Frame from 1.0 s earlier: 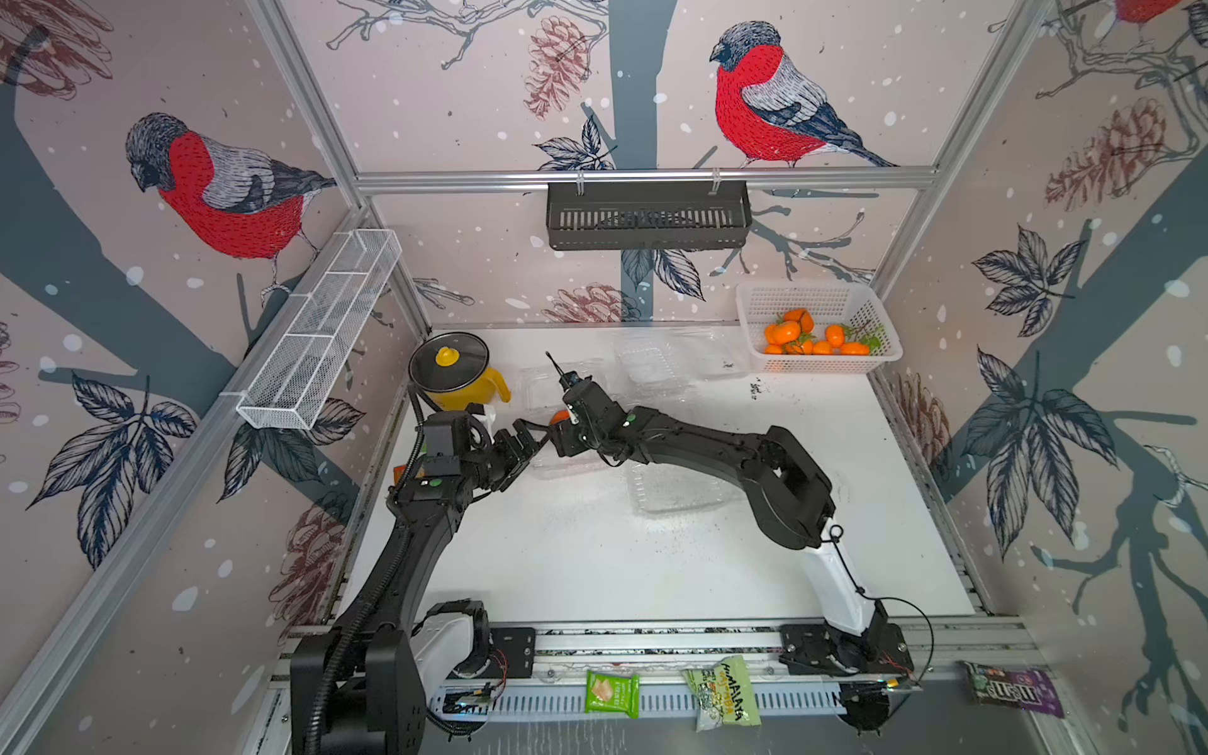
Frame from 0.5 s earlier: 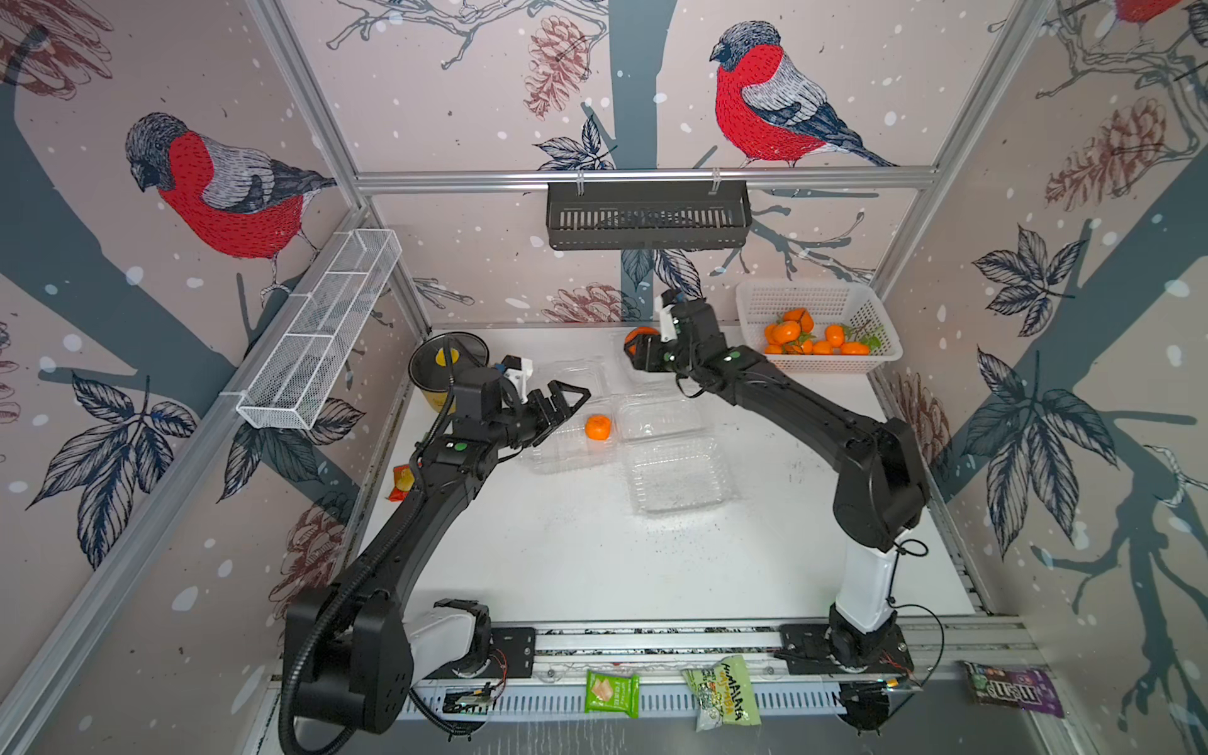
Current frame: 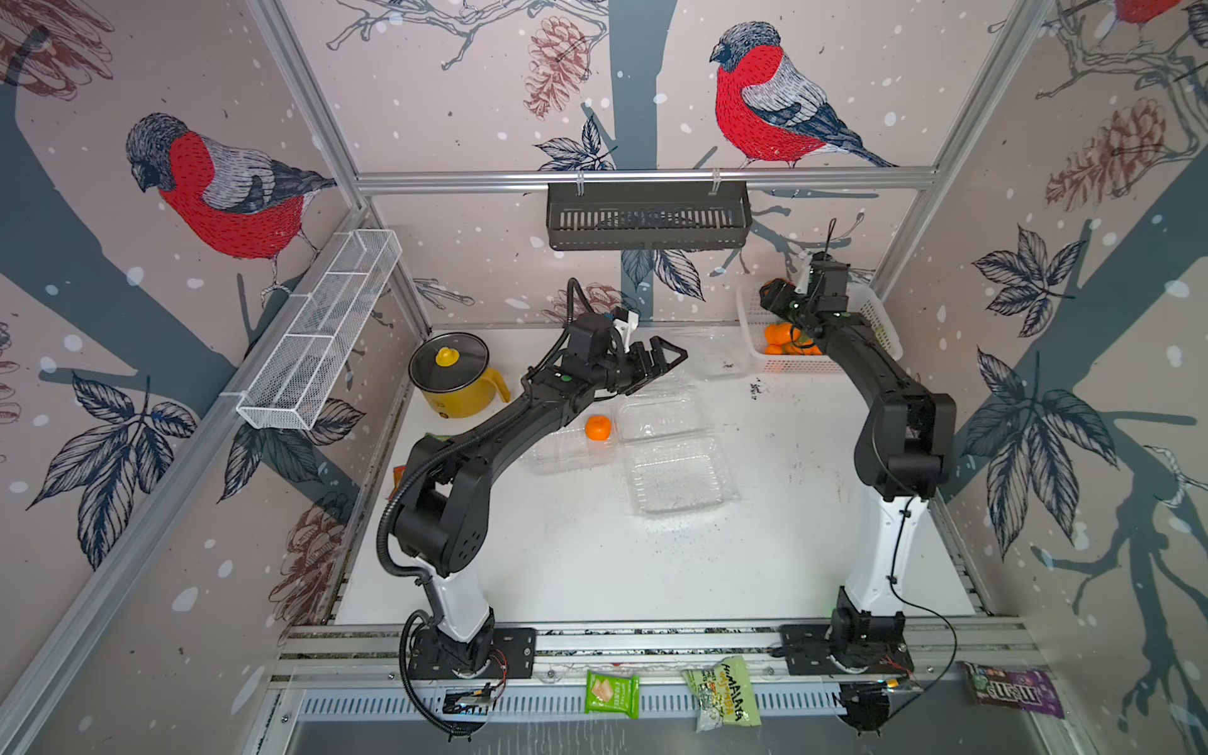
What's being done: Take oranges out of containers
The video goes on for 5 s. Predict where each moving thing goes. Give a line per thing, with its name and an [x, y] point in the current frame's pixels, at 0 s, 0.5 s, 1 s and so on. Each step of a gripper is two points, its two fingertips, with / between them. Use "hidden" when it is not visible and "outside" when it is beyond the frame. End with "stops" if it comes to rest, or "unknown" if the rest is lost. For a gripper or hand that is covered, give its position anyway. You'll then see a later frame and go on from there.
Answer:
clear plastic clamshell container: [568, 415] [568, 415] [568, 415] [568, 415] [565, 415] [578, 430] [589, 436] [592, 432] [593, 425] [598, 417] [594, 414]
clear plastic clamshell container: [672, 453] [672, 453] [672, 453] [672, 453] [673, 453] [693, 448] [707, 441] stops
robot's left gripper: [658, 371]/[685, 353] [666, 378]/[692, 360] [655, 376]/[682, 358] [562, 401]/[590, 380] [529, 452]/[554, 426] [536, 470]/[558, 442] [549, 471]/[571, 444] [552, 472]/[574, 446] [554, 465]/[576, 439] [554, 429]/[580, 406] [647, 372]/[680, 357]
robot's right gripper: [761, 289]/[784, 302] [769, 290]/[792, 305] [753, 276]/[783, 292] [641, 318]/[681, 317] [565, 429]/[606, 414] [592, 453]/[631, 438] [598, 442]/[638, 428] [607, 435]/[634, 425] [608, 425]/[631, 417] [626, 380]/[649, 379] [740, 312]/[761, 320]

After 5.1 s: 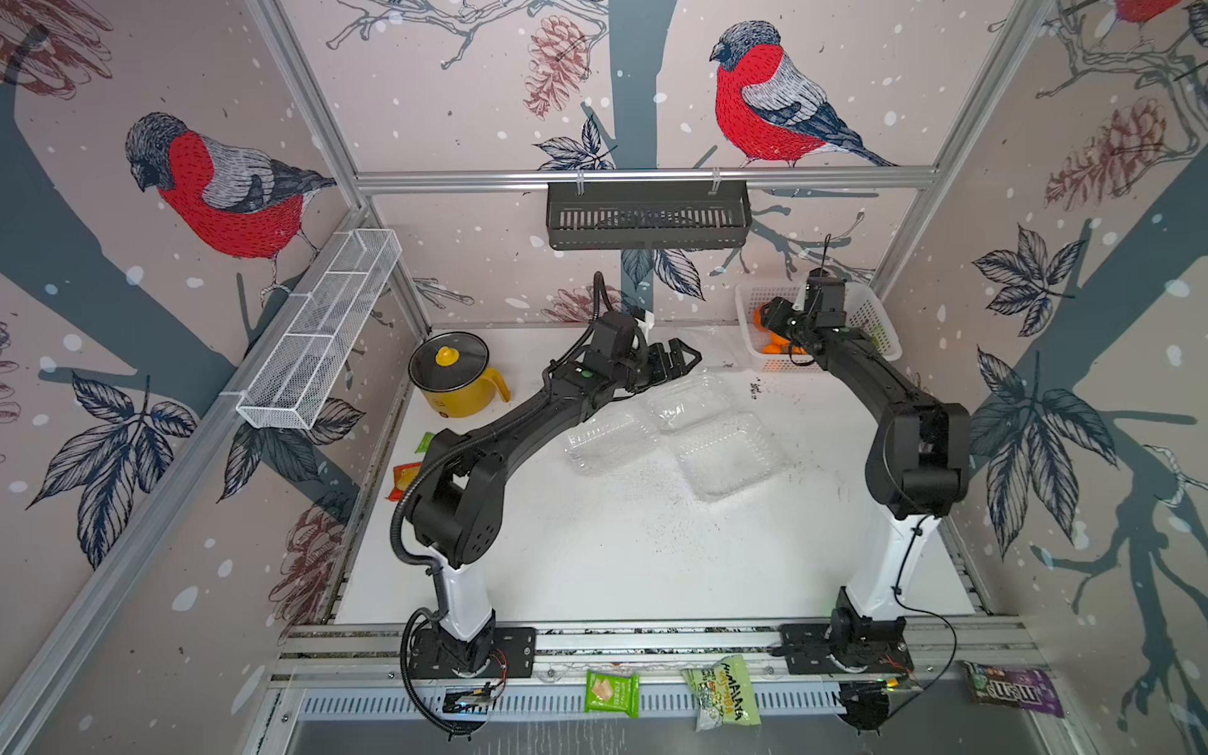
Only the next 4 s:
robot's left gripper: [666, 370]/[699, 356] [674, 385]/[706, 371] [649, 366]/[685, 356] [485, 373]/[532, 356] [426, 452]/[469, 428] [431, 447]/[475, 425] [455, 431]/[502, 421] stops
robot's right gripper: [762, 309]/[782, 320] [820, 306]/[841, 321] [790, 317]/[826, 335] [775, 339]/[822, 350] [805, 422]/[855, 440] [810, 429]/[861, 445] [823, 416]/[873, 434] [813, 417]/[861, 432] [813, 417]/[862, 433]

